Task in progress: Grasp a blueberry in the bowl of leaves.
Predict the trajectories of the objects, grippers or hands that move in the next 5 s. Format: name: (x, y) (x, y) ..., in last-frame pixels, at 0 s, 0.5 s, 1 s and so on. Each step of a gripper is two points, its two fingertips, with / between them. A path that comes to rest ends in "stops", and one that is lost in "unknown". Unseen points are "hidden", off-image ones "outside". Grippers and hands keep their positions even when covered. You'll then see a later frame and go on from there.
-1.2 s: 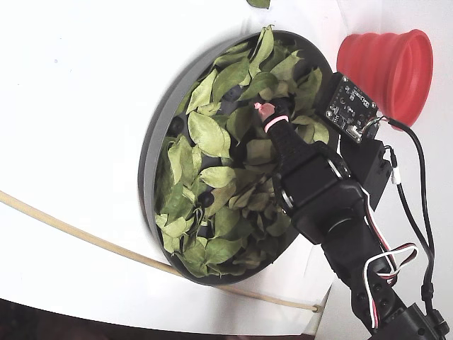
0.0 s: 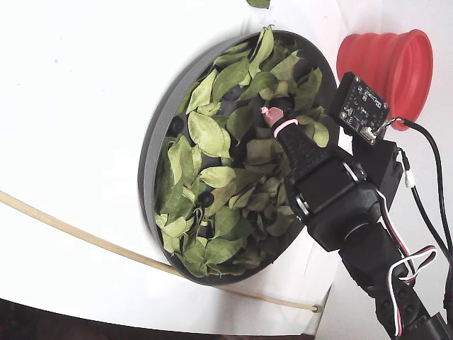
dark green leaf: (240, 123) (240, 123) (240, 123) (240, 123) (240, 123) (240, 122) (242, 119) (245, 114) (246, 111) (248, 108) (249, 105)
gripper: (288, 129)/(282, 120) (284, 133)/(277, 125) (271, 146)/(264, 138) (260, 160)/(253, 153) (248, 167)/(241, 160) (253, 161)/(246, 154) (245, 162)/(239, 155) (250, 156)/(244, 148) (260, 147)/(254, 139) (263, 140)/(257, 132) (260, 138)/(254, 129)

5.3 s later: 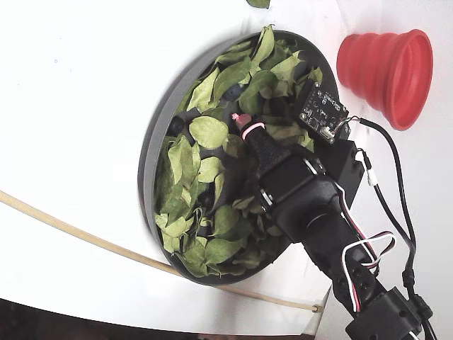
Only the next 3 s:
gripper: (259, 135)/(253, 126) (261, 135)/(258, 130) (254, 138)/(252, 135) (251, 140)/(249, 138) (252, 144)/(250, 142) (276, 141)/(275, 140) (294, 149)/(293, 147)

